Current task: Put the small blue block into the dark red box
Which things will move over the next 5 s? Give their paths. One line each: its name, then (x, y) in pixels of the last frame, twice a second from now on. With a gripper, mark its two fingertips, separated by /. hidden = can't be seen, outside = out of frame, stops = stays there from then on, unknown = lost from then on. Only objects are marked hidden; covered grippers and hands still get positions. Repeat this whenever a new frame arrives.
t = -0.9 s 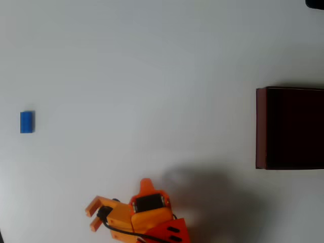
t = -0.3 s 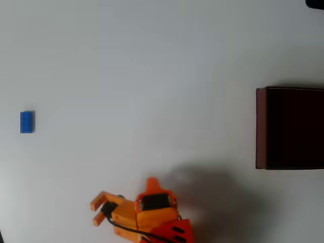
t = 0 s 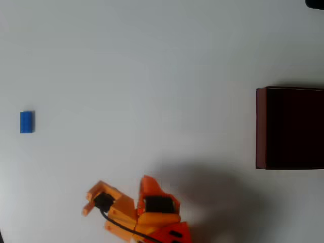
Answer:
gripper: (147, 183)/(147, 183) (121, 185)/(132, 181) (73, 180)/(91, 180) (50, 171)/(70, 174) (40, 158)/(59, 161) (30, 151)/(49, 154) (22, 144)/(41, 146) (14, 142)/(33, 143) (16, 133)/(35, 133) (16, 129)/(35, 129) (19, 125)/(24, 125)

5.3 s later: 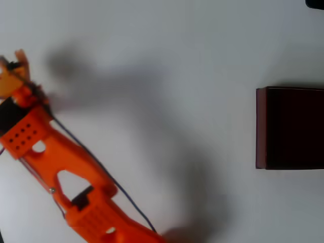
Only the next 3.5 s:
gripper: (33, 115)/(38, 113) (155, 106)/(161, 102) (277, 125)/(283, 123) (294, 139)/(302, 137) (275, 145)/(293, 142) (211, 146)/(211, 145) (141, 182)/(141, 182) (140, 188)/(140, 188)

